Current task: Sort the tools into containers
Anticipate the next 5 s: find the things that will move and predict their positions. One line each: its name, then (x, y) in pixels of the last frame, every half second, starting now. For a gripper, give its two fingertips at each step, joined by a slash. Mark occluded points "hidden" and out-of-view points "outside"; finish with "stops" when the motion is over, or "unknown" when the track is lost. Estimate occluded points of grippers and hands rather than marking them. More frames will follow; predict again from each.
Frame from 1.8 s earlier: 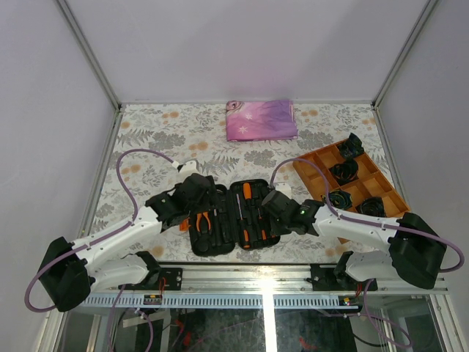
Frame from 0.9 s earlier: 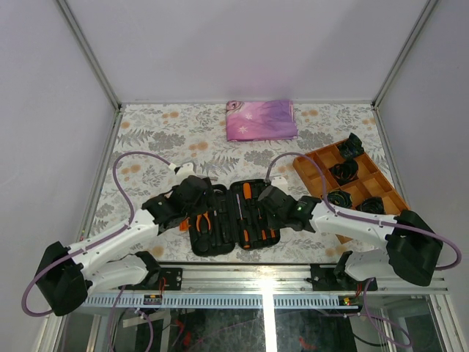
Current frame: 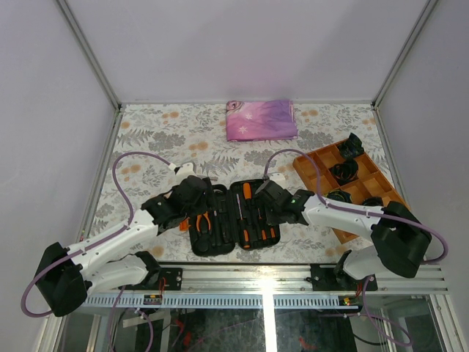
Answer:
black tool case: (234, 217) (234, 217) (228, 217) (220, 217) (224, 218) (228, 218) (229, 217) (230, 216) stops
robot's left gripper: (198, 204)/(216, 200) (198, 205)/(216, 200) (197, 205)/(215, 201) (196, 205)/(215, 201) (183, 208)/(201, 200) (185, 212)/(202, 206) (187, 206)/(200, 202) (187, 206)/(200, 201) (186, 209)/(202, 203) (181, 217)/(198, 207) (189, 217)/(204, 209)
robot's right gripper: (270, 218)/(270, 218) (270, 219)/(270, 219) (267, 221)/(267, 221) (255, 220)/(255, 220) (262, 219)/(262, 219) (267, 220)/(267, 220) (267, 222)/(267, 222) (266, 219)/(267, 219) (278, 207)/(286, 206) (272, 216)/(283, 215) (266, 220)/(276, 220)

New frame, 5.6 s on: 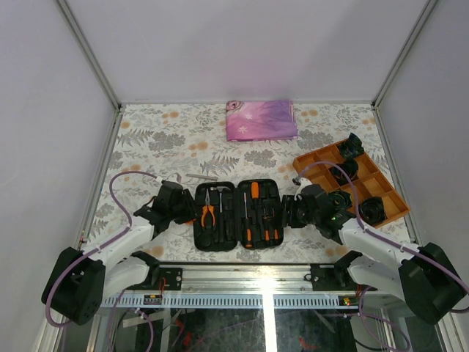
black tool case: (238, 215) (238, 211) (237, 208) (249, 208) (255, 208) (255, 208) (255, 208) (254, 208) (252, 203) (247, 202) (243, 205)
robot's left gripper: (196, 215)/(203, 212) (199, 215)/(204, 213) (202, 219)/(210, 215) (216, 213)/(219, 210) (203, 214)/(207, 212) (201, 218)/(205, 215) (201, 216)/(204, 214) (205, 214)/(207, 212) (206, 212)/(209, 211) stops
robot's right gripper: (271, 220)/(279, 220) (273, 215)/(281, 215) (260, 193)/(267, 192) (248, 202)/(255, 201) (272, 191)/(283, 190) (297, 185)/(297, 185) (297, 185)/(297, 185) (289, 191)/(289, 191) (283, 174)/(283, 174) (265, 174)/(265, 174) (246, 190)/(247, 190)

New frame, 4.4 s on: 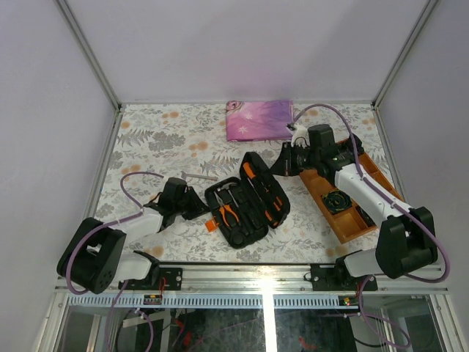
black tool case: (247, 202) (244, 205) (240, 209) (238, 211) (238, 211) (243, 210) (251, 210) (256, 210) (256, 210) (257, 210) (262, 209)
robot's left gripper: (208, 210)/(210, 209) (208, 210)/(210, 209) (203, 210)/(205, 208) (197, 211)/(204, 208) (197, 208)/(211, 200) (206, 205)/(217, 199) (210, 188)/(223, 183) (205, 218)/(216, 212) (216, 222)/(226, 218) (223, 224)/(230, 222) (231, 224)/(232, 224)
robot's right gripper: (269, 172)/(269, 172) (247, 189)/(247, 189) (243, 197)/(244, 197) (248, 195)/(261, 192) (247, 207)/(263, 205) (245, 208)/(261, 205) (262, 208)/(281, 207) (257, 201)/(279, 193) (240, 214)/(261, 200) stops

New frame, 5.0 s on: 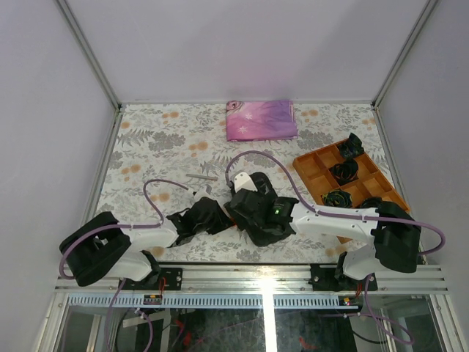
black tool case: (262, 209) (262, 208) (264, 207) (265, 207) (265, 206) (266, 205) (269, 203) (273, 200) (277, 204) (270, 208) (269, 208)
robot's left gripper: (231, 224)/(232, 224) (232, 223)/(233, 223) (233, 222)/(234, 221) (233, 222)/(234, 222) (233, 222)/(234, 221) (233, 222)/(234, 221) (233, 222)/(234, 221) (232, 221)/(233, 220) (224, 221)/(225, 221) (204, 220)/(208, 218) (182, 192)/(190, 186)
robot's right gripper: (241, 215)/(261, 200) (246, 223)/(263, 206) (253, 210)/(273, 195) (264, 204)/(286, 190) (247, 228)/(263, 209) (253, 228)/(267, 209) (260, 216)/(278, 198) (290, 195)/(310, 187) (301, 194)/(319, 190) (272, 205)/(288, 198) (262, 212)/(277, 206)

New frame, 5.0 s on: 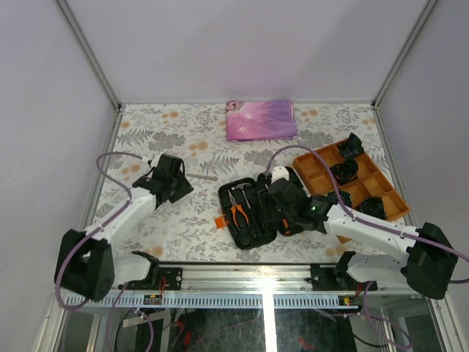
black tool case: (269, 208) (269, 208) (259, 210) stops
slim silver tool with orange end: (202, 177) (202, 177) (202, 177) (202, 177) (202, 175) (203, 175) (199, 175) (195, 178) (204, 178) (225, 171) (241, 166)
robot's left gripper: (182, 194)/(190, 189) (186, 186)/(196, 181) (183, 183)/(194, 176) (188, 181)/(200, 175) (202, 177)/(213, 170) (200, 180)/(209, 175) (194, 178)/(196, 177) (193, 183)/(195, 183) (201, 186)/(203, 185) (226, 170)/(227, 170) (242, 169)/(243, 169)
robot's right gripper: (262, 211)/(277, 206) (261, 217)/(276, 212) (249, 225)/(262, 220) (259, 212)/(274, 207) (264, 217)/(280, 213) (265, 218)/(281, 214) (267, 218)/(283, 215) (267, 218)/(284, 214) (267, 216)/(284, 213) (251, 203)/(263, 199) (244, 191)/(248, 184)

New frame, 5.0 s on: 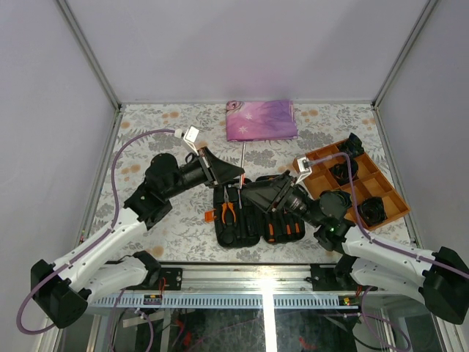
slim silver tool with orange end: (243, 166) (245, 165) (247, 164) (255, 171) (255, 194) (254, 208) hidden hidden hidden (253, 215) (253, 215)
robot's left gripper: (243, 169)/(243, 168) (246, 170)/(247, 169) (246, 169)/(246, 169) (233, 173)/(241, 172) (207, 198)/(221, 195) (193, 201)/(209, 199) (189, 195)/(206, 194) (184, 190)/(202, 189) stops
robot's right gripper: (243, 189)/(247, 183) (242, 183)/(242, 179) (239, 182)/(239, 182) (247, 186)/(247, 186) (254, 226)/(255, 226) (254, 227)/(255, 227) (253, 224)/(254, 224) (253, 227)/(254, 227) (250, 227)/(254, 227) (253, 220)/(260, 220) (255, 211)/(256, 211)

